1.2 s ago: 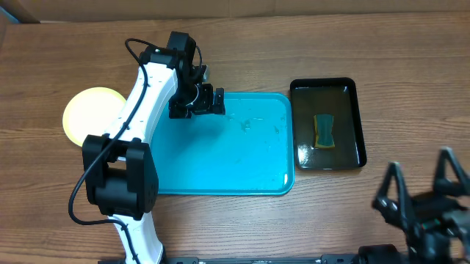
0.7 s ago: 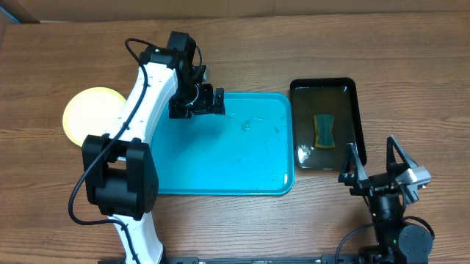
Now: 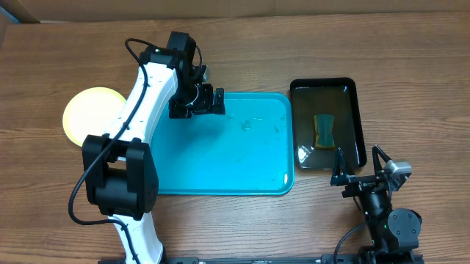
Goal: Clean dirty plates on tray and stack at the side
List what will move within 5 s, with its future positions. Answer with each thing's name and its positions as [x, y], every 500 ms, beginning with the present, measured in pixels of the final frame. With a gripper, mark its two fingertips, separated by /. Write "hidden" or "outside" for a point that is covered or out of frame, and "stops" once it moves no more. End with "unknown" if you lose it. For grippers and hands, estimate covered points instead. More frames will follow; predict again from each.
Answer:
robot's left gripper: [192, 116]/[224, 112] [190, 115]/[222, 111] [182, 94]/[218, 93] [129, 128]/[180, 141] [136, 168]/[178, 173] [110, 143]/[161, 153] [127, 144]/[168, 147] [135, 154]/[174, 155] stops

